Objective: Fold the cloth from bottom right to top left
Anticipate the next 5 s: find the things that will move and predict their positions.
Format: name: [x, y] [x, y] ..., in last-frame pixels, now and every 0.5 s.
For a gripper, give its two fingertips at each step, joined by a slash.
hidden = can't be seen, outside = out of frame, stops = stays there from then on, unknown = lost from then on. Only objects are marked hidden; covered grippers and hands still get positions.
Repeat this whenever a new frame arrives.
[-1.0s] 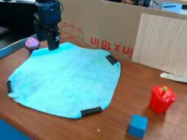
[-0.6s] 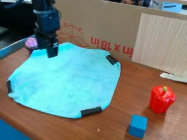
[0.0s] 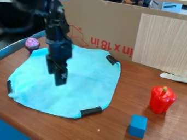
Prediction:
turquoise cloth with black tape: [65, 80] [65, 80] [65, 80] [65, 80] [65, 80] [65, 82] [63, 88] [61, 94] [59, 89] [57, 82] [57, 76]
black robot gripper: [61, 84]/[52, 73] [71, 94]/[63, 80] [76, 105]/[68, 89] [84, 112]/[75, 94] [90, 117]/[82, 100] [88, 124]/[83, 110] [79, 131]/[75, 122] [69, 138]/[67, 133] [58, 106]/[56, 103] [49, 71]/[47, 68] [53, 58]/[51, 56]

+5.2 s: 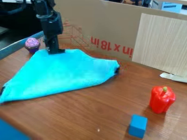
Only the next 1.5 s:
turquoise cloth with black tape: [58, 74] [57, 69] stops
black robot gripper: [54, 53]/[53, 51] [56, 49]/[55, 47] [56, 47]/[55, 45] [54, 47]/[52, 44]

